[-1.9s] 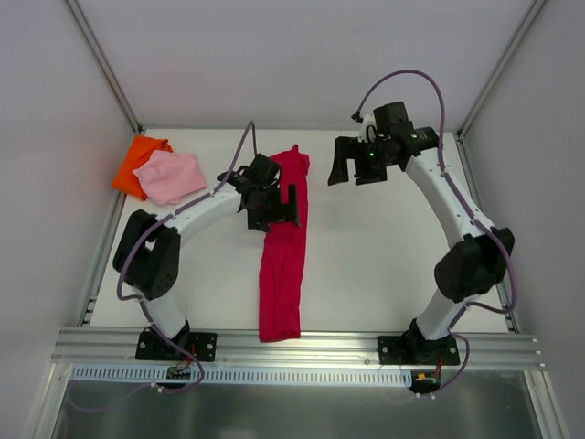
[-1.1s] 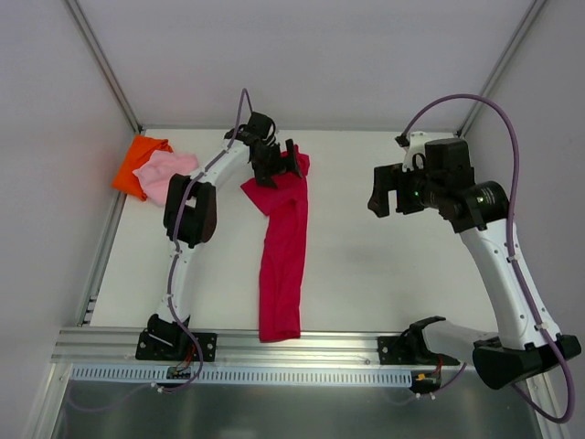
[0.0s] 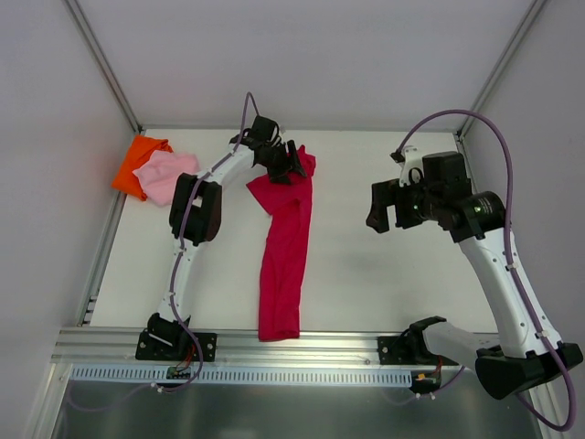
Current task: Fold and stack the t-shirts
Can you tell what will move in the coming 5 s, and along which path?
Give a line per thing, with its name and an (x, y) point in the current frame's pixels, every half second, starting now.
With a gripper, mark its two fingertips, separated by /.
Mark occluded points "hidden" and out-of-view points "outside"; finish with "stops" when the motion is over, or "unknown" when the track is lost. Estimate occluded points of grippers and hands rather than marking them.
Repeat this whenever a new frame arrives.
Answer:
robot's left gripper: (292, 182)/(305, 176) (276, 165)/(294, 160) (275, 166)/(291, 161) (283, 170)/(289, 168) (289, 170)/(290, 170) (299, 154)/(299, 154) (310, 153)/(311, 153) (300, 168)/(323, 158) (293, 185)/(321, 181) (255, 260)/(284, 254) (261, 275)/(290, 271)
robot's right gripper: (368, 221)/(399, 212) (365, 222)/(394, 212) (365, 222)/(394, 213) (367, 224)/(396, 214) (366, 226)/(395, 215) (364, 230)/(392, 220) (363, 231)/(392, 220) (362, 232)/(390, 221) (363, 229)/(392, 218) (376, 206)/(410, 200) (380, 196)/(416, 191)

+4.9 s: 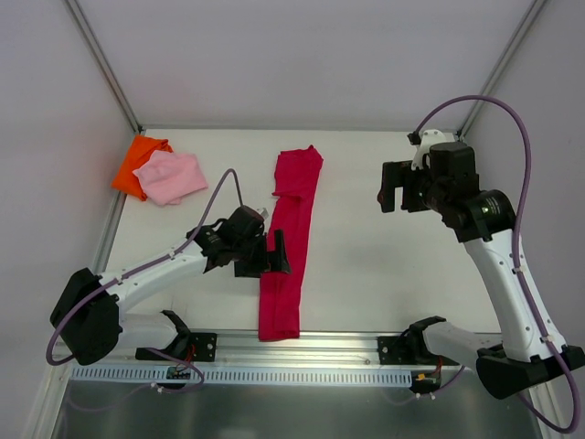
robot's left gripper: (261, 275)/(290, 271) (272, 291)/(299, 290) (278, 302)/(299, 303) (277, 307)/(300, 307) (274, 311)/(292, 311) (289, 311)/(290, 311) (299, 308)/(300, 308) (270, 287)/(301, 293) (254, 304)/(285, 307) (258, 318)/(287, 320) (257, 321)/(287, 321)

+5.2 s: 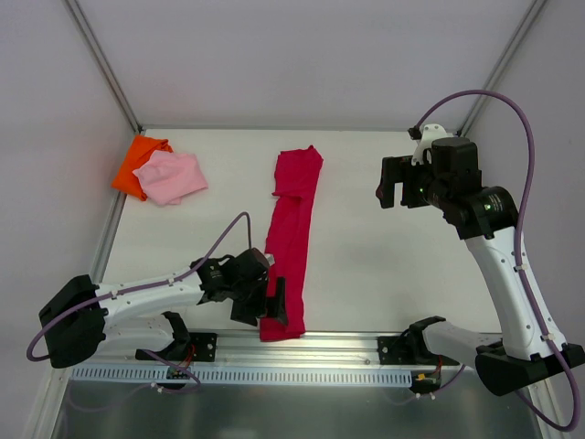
crimson t-shirt: (288, 242) (289, 242) (290, 241) (291, 235) (294, 225) (294, 216) (292, 212) (292, 205) stops
robot's left gripper: (257, 323)/(287, 322) (268, 334)/(293, 333) (274, 336)/(275, 336) (281, 314)/(283, 314) (281, 294)/(283, 294) (286, 262)/(287, 262) (288, 241)/(289, 241) (288, 217)/(289, 217) (275, 217)/(304, 215) (264, 226)/(294, 225) (256, 250)/(285, 248)
robot's right gripper: (378, 192)/(414, 186) (377, 192)/(413, 187) (377, 192)/(412, 187) (379, 192)/(414, 187) (384, 191)/(420, 185) (389, 195)/(427, 189) (394, 199)/(432, 193) (394, 200)/(433, 194) (395, 201)/(434, 195) (393, 203)/(431, 197) (386, 204)/(422, 197)

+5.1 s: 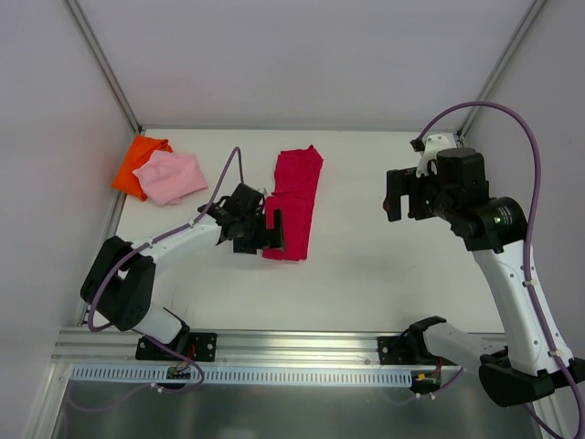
crimson t-shirt: (292, 204) (293, 204) (294, 204) (294, 205) (294, 213) (298, 219) (301, 208) (299, 206) (297, 203) (293, 194) (291, 187)
robot's left gripper: (256, 251)/(285, 248) (262, 252)/(290, 249) (274, 254)/(288, 250) (281, 250)/(283, 250) (287, 254)/(288, 253) (299, 254)/(300, 253) (309, 220)/(311, 220) (297, 220)/(299, 219) (301, 194)/(302, 193) (296, 183)/(297, 181) (287, 178)/(294, 170)

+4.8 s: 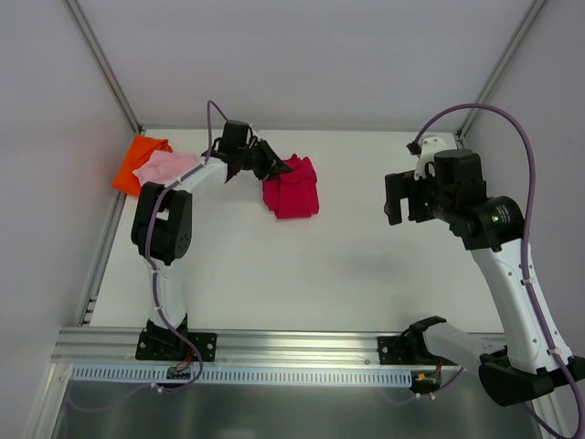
robot's left gripper: (291, 173)/(292, 171) (279, 187)/(296, 167) (272, 136)/(292, 119) (307, 158)/(324, 145) (321, 183)/(337, 171) (296, 185)/(320, 177) (273, 181)/(299, 171) (266, 184)/(291, 173) (259, 185)/(284, 172) (262, 147)/(287, 134) (283, 170)/(303, 157)
robot's right gripper: (387, 208)/(423, 199) (383, 209)/(418, 200) (376, 211)/(409, 201) (388, 208)/(425, 199) (400, 209)/(438, 201) (399, 211)/(438, 201) (396, 215)/(433, 204) (395, 218)/(432, 207) (395, 223)/(432, 211) (388, 226)/(422, 214) (386, 226)/(421, 214)

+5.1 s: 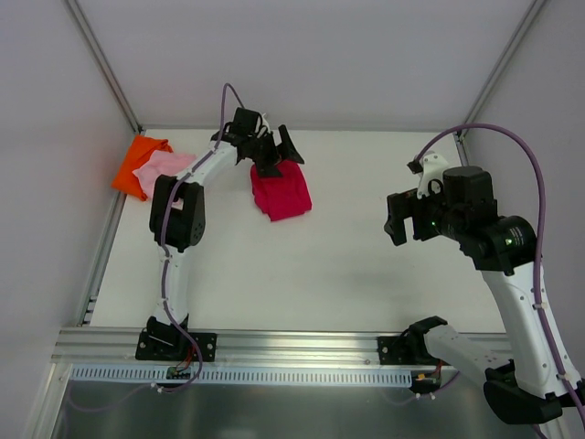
crimson t-shirt: (281, 187) (280, 187) (280, 187) (280, 187) (281, 187) (283, 184) (284, 180) (287, 178) (289, 177) (270, 165) (250, 165)
robot's left gripper: (283, 175)/(303, 161) (279, 181)/(301, 168) (265, 177)/(289, 163) (246, 202)/(273, 188) (247, 210)/(274, 197) (254, 208)/(279, 196) (263, 200)/(284, 185) (275, 199)/(289, 188) (282, 198)/(283, 197) (269, 174)/(270, 173) (236, 160)/(238, 160)

